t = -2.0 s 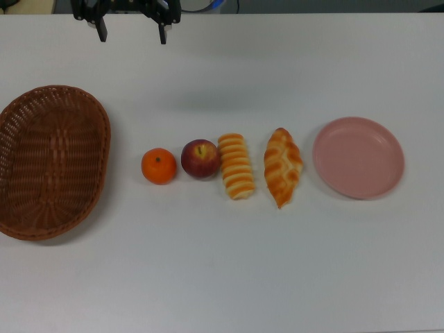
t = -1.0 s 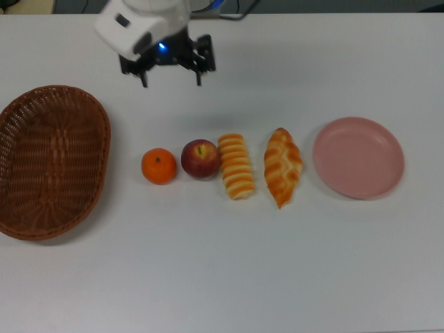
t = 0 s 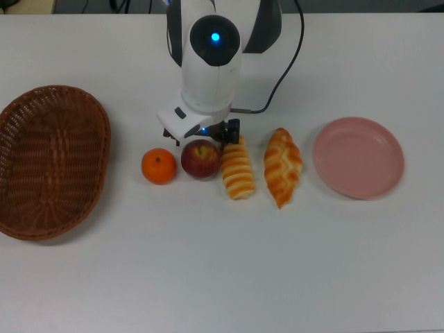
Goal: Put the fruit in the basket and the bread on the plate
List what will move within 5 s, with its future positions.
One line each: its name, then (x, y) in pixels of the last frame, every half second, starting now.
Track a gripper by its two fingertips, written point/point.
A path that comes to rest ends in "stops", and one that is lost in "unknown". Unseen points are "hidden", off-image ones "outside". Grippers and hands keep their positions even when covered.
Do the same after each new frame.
red apple: (201, 159) (175, 163) (119, 153) (62, 155) (48, 171) (63, 154) (78, 134) (80, 131) stops
orange: (159, 166) (152, 167) (144, 167) stops
ridged rectangular bread: (236, 166) (236, 166) (236, 166) (236, 166) (236, 166) (236, 166) (236, 166) (236, 166) (229, 166) (242, 164) (310, 139)
gripper: (181, 143)/(221, 147) (168, 153)/(203, 158) (111, 132)/(148, 142) (31, 142)/(67, 152) (28, 162)/(62, 172) (76, 173)/(119, 183) (195, 167)/(239, 170) (211, 165)/(251, 168) (216, 170)/(239, 172) (231, 173)/(240, 174) (307, 144)/(313, 144)

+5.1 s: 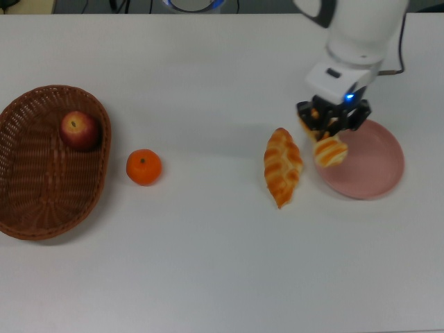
orange: (144, 167) (144, 167) (144, 167) (144, 167) (144, 167) (140, 167) (134, 169) (136, 171) (130, 168) (55, 142) (45, 149)
ridged rectangular bread: (321, 135) (341, 140) (341, 152) stops
gripper: (318, 140)/(324, 140) (339, 148)/(344, 147) (325, 152)/(354, 150) (255, 141)/(298, 147) (164, 144)/(206, 156) (127, 141)/(165, 157) (115, 148)/(152, 164) (123, 157)/(153, 168) (129, 156)/(162, 167) (37, 122)/(69, 139) (39, 131)/(73, 146)

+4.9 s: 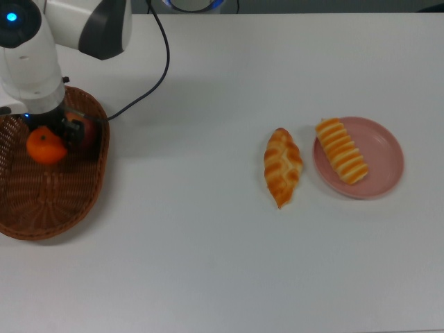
orange: (47, 145) (40, 160) (36, 158) stops
pointed oval bread: (282, 167) (282, 167) (282, 167) (282, 167) (282, 167) (282, 168) (286, 168) (316, 159) (366, 137) (371, 139) (366, 141)
gripper: (37, 129)/(68, 144) (86, 131)/(131, 145) (221, 131)/(263, 131) (250, 142)/(288, 140) (264, 144)/(296, 141) (273, 148)/(283, 146) (276, 150)/(279, 150) (299, 139)/(302, 139) (365, 111)/(367, 110) (362, 116)/(369, 114) (359, 108)/(389, 102)

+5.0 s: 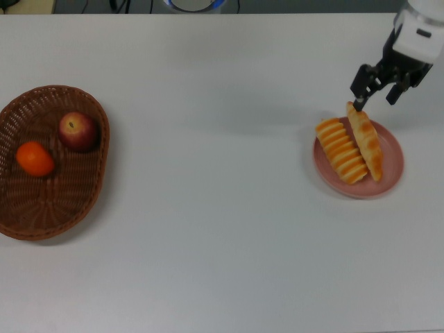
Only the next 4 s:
gripper: (359, 108)/(389, 102) (271, 73)/(319, 77) (138, 56)/(187, 68) (133, 27)/(184, 38) outside (120, 2)/(174, 7) (112, 20)/(166, 25) stops

